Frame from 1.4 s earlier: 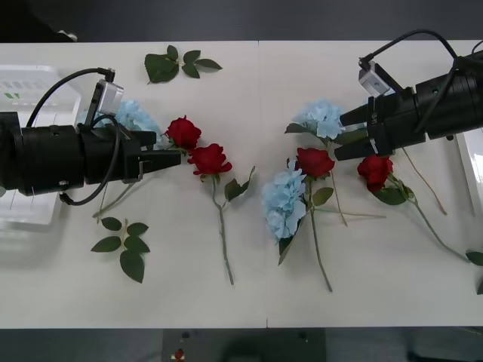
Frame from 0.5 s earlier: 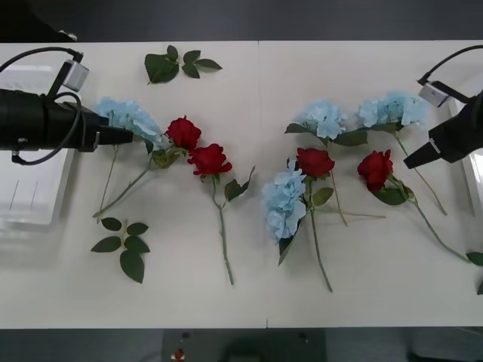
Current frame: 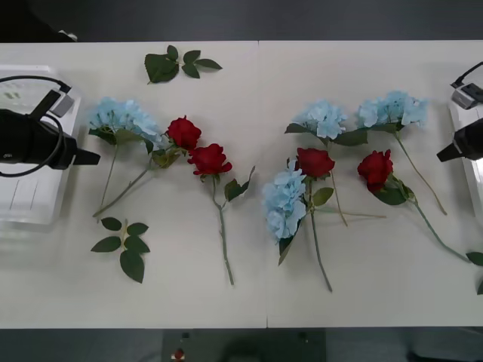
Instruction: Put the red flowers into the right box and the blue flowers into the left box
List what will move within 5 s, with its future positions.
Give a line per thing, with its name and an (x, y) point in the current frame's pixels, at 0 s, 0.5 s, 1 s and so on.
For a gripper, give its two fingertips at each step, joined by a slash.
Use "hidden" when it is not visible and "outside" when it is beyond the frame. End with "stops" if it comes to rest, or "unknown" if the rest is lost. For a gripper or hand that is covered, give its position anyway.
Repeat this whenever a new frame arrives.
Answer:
blue hydrangea: (124, 143) (126, 141) (127, 140) (107, 102) (19, 36) (8, 86) (23, 130) (26, 139) stops
blue hydrangea: (398, 132) (398, 132) (398, 132) (399, 130) (412, 105) (419, 42) (301, 33) (223, 30) (193, 29) (190, 28) (190, 27)
robot's left gripper: (97, 158)/(72, 142) (128, 168)/(101, 157) (123, 166)/(115, 163) (109, 115)/(109, 115) outside outside outside (31, 141)/(14, 139) (143, 154)/(130, 135) (213, 145)/(198, 126) (213, 116)/(213, 116)
robot's right gripper: (443, 156)/(475, 140) (399, 158)/(430, 145) (388, 157)/(418, 144) (394, 155)/(400, 153) (412, 132)/(412, 132) (418, 56)/(418, 56) (279, 56)/(279, 56) (197, 50)/(197, 50) (159, 41)/(159, 41) stops

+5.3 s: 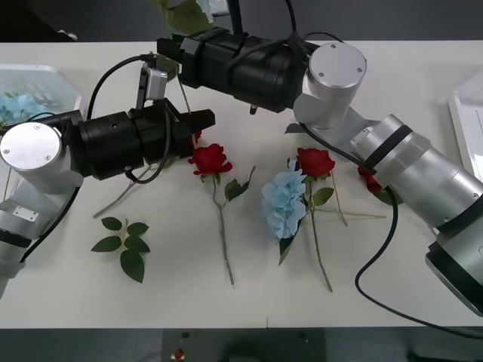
blue hydrangea: (189, 26) (118, 22) (48, 19) (8, 31) (8, 77) (16, 95) (19, 111) stops
red rose: (397, 192) (397, 192) (397, 192) (397, 192) (397, 192) (397, 192) (399, 189) (396, 183) (408, 162) (465, 102) hidden
robot's left gripper: (213, 116)/(213, 116) (178, 120)/(178, 120) (21, 99)/(20, 98) outside outside outside (15, 187)/outside (55, 156)/(34, 139) (155, 167)/(131, 141) (170, 165)/(143, 145) (170, 173)/(150, 156)
robot's right gripper: (157, 40)/(165, 38) (202, 59)/(230, 39) (303, 122)/(319, 92) (426, 206)/(436, 173) (427, 209)/(445, 180) (403, 209)/(420, 179) (411, 199)/(418, 185) (408, 191)/(408, 191) (412, 171)/(413, 171) outside outside

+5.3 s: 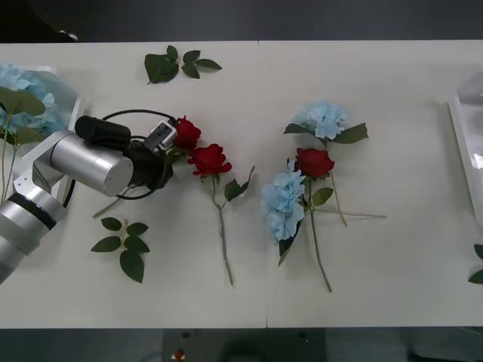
red rose: (162, 155) (174, 150) (182, 110) (235, 68) (308, 69) (334, 75) (318, 62) (330, 58) (356, 61) (408, 60) hidden
red rose: (219, 193) (227, 201) stops
robot's left gripper: (169, 170)/(157, 160) (170, 158)/(170, 157) (163, 121)/(162, 121) (237, 97)/(236, 97) (313, 101)/(313, 101) (345, 100)/(345, 100) (330, 83)/(329, 83) (331, 82)/(328, 84) (287, 117)/(272, 121) (180, 170)/(169, 161) (202, 171)/(168, 174)
robot's right gripper: outside outside (441, 124)/(475, 121) (402, 114)/(425, 116) (381, 151)/(395, 142) (319, 168)/(336, 148) (296, 170)/(311, 155) (303, 151)/(304, 151) (329, 149)/(329, 149) (476, 141)/(476, 141) outside

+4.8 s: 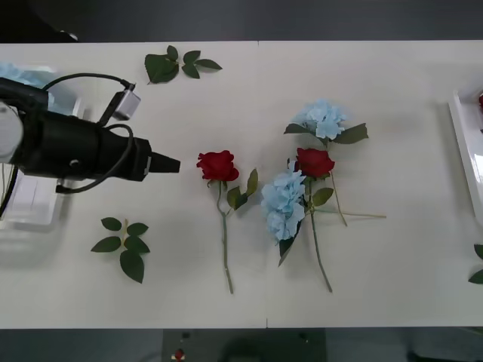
red rose: (226, 200) (226, 200) (226, 200) (226, 200) (216, 178) (203, 151) (190, 124) (238, 94) (277, 75) (286, 73) (297, 71)
robot's left gripper: (177, 166)/(150, 163) (233, 184)/(194, 184) (226, 194)/(189, 189) (225, 187)/(189, 182) (221, 181)/(206, 179) (215, 177)/(214, 177) (170, 117)/(170, 117) (231, 61)/(230, 61) (276, 47)/(276, 47) (276, 47)/(275, 47) (288, 44)/(288, 44)
robot's right gripper: outside outside outside outside (417, 148)/(456, 135) (343, 146)/(376, 131) (334, 159)/(366, 143) (329, 164)/(360, 147) (360, 132)/(393, 122) (399, 142)/(422, 139) (368, 150)/(383, 143)

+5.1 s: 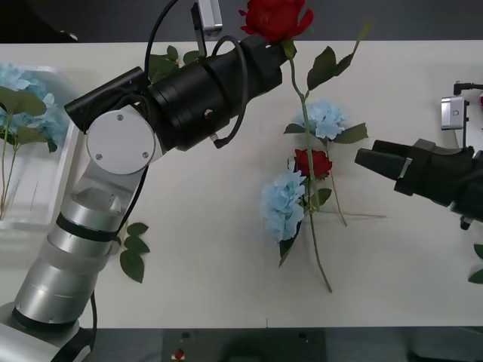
red rose: (299, 71) (303, 72) (307, 73) (310, 74) (355, 69) (383, 66) hidden hidden hidden hidden hidden
robot's left gripper: (291, 43)/(291, 43) (300, 47)/(300, 47) (303, 47)/(302, 47) (303, 47)/(302, 48) (285, 65)/(265, 81) (206, 120)/(187, 124) (174, 151)/(158, 130) (191, 170)/(179, 146) (191, 164)/(179, 139) (207, 153)/(195, 129) (208, 151)/(195, 127)
robot's right gripper: (358, 153)/(372, 145) (310, 153)/(327, 147) (286, 138)/(299, 136) (293, 136)/(293, 136) (307, 132)/(308, 132) (433, 131)/(434, 131) outside outside outside outside outside

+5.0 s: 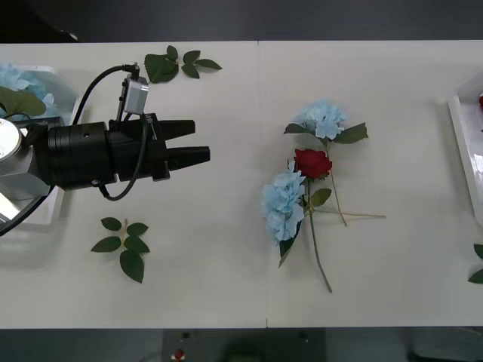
blue hydrangea: (326, 142) (326, 142) (326, 142) (326, 142) (326, 142) (319, 144) (320, 145) (321, 145) (321, 107) (322, 59) (303, 28)
robot's left gripper: (208, 151)/(195, 127) (207, 149)/(195, 126) (207, 149)/(195, 126) (207, 148)/(195, 126) (207, 148)/(195, 126) (207, 148)/(195, 126) (207, 148)/(195, 126) (207, 148)/(195, 126) (207, 148)/(194, 126) (228, 153)/(213, 133) (270, 157)/(249, 139)
robot's right gripper: outside (469, 112)/outside (403, 157)/(441, 138) (353, 158)/(390, 140) (341, 171)/(375, 153) (325, 174)/(358, 156) (328, 170)/(344, 161) (339, 165)/(339, 165) (363, 112)/(363, 112) (361, 50)/(361, 50) (290, 50)/(290, 50)

